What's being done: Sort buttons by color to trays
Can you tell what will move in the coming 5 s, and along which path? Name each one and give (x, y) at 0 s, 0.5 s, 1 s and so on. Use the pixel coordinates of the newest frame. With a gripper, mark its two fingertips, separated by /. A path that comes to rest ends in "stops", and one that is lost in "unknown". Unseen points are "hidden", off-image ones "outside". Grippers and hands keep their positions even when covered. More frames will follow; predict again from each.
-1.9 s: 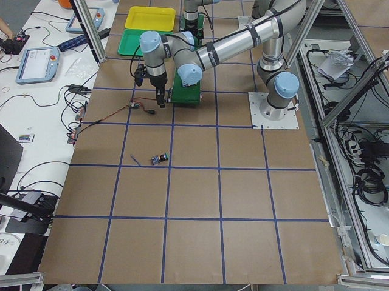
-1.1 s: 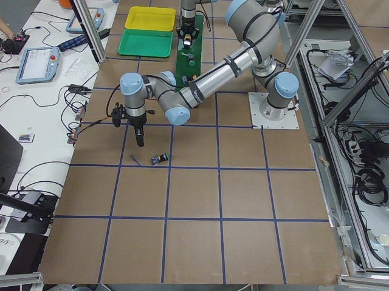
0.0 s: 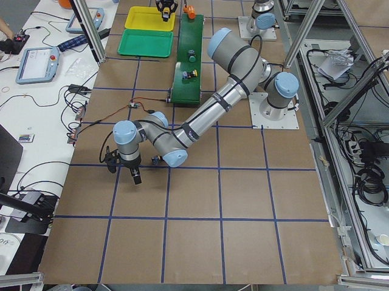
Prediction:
yellow push button: (166, 16) (162, 17) (161, 20) (162, 24) stops
green push button: (191, 56) (192, 54) (192, 52) (192, 51) (192, 49) (192, 48) hidden hidden hidden hidden hidden
yellow push button: (190, 74) (190, 72) (190, 70) (190, 69) (191, 66) (191, 65) hidden hidden hidden hidden (191, 55)
green push button: (159, 159) (159, 159) (159, 159) (159, 159) (160, 158) (161, 138) (175, 104) (183, 89) (185, 86) (188, 83) (188, 81)
orange cylinder: (191, 12) (191, 10) (192, 8) (193, 6) (195, 6) (196, 5) (197, 5) (197, 5) (198, 5) (198, 5) hidden
robot's left gripper: (138, 181)/(133, 166) (141, 180)/(136, 165) (147, 167)/(142, 153) (160, 167)/(154, 153) (163, 160)/(161, 154) (165, 138)/(163, 133) (177, 107)/(176, 102) (187, 84)/(187, 80) (191, 83)/(191, 79) (186, 88)/(186, 78) (186, 75)/(186, 63)
robot's right gripper: (163, 18)/(169, 19) (160, 18)/(166, 18) (159, 19)/(165, 20) (156, 17)/(169, 18) (159, 14)/(172, 15) (172, 22)/(186, 23) (177, 32)/(190, 33) (181, 38)/(194, 38) (184, 41)/(197, 40) (187, 41)/(193, 41) (176, 34)/(182, 34)

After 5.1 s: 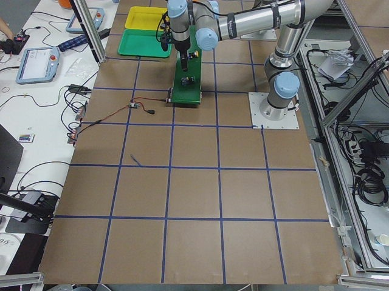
yellow push button: (191, 55) (192, 53) (192, 52) (192, 50) (192, 48) (192, 46) (192, 44) (192, 43) (192, 41) (193, 39) hidden
green push button: (188, 81) (188, 79) (188, 77) (188, 75) (188, 73) (189, 71) (189, 69) (189, 67) (189, 65) (190, 63) (190, 61)
robot's left gripper: (186, 72)/(185, 60) (186, 61)/(185, 49) (187, 58)/(186, 46) (189, 53)/(188, 41) stops
robot's right gripper: (172, 32)/(178, 32) (157, 32)/(163, 32) (150, 33)/(161, 34) (150, 26)/(163, 24) (161, 18)/(170, 12) (174, 20)/(177, 13) (179, 23)/(178, 15) (186, 32)/(185, 24) (190, 40)/(189, 31) (191, 44)/(191, 36) (189, 39)/(189, 35)

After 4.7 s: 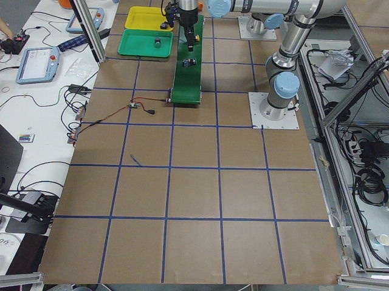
yellow push button: (193, 39) hidden hidden hidden (157, 18) stops
green push button: (190, 62) (190, 61) (190, 59) (190, 57) (190, 55) (190, 53) (190, 51) (191, 50) (191, 48) (191, 46) (191, 44)
robot's right gripper: (191, 43)/(191, 38) (186, 33)/(186, 29) (167, 16)/(168, 13) (157, 14)/(158, 10) (156, 17)/(157, 12) (159, 11)/(160, 2) outside outside (178, 11)/(178, 3) (180, 22)/(179, 14) (184, 37)/(184, 28)

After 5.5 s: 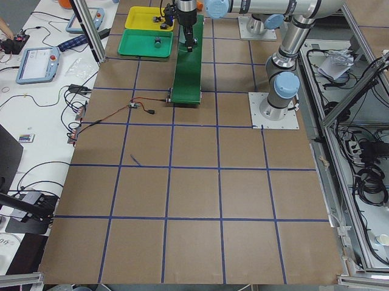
green push button: (191, 42) (191, 41) (191, 39) (180, 35) (167, 31) (158, 29) (158, 34) stops
robot's right gripper: (190, 43)/(190, 34) (190, 44)/(190, 37) (188, 40)/(188, 37) (176, 30)/(176, 27) (158, 28)/(159, 25) (156, 31)/(157, 29) (156, 34)/(158, 29) (158, 25)/(161, 18) (174, 4)/outside outside outside

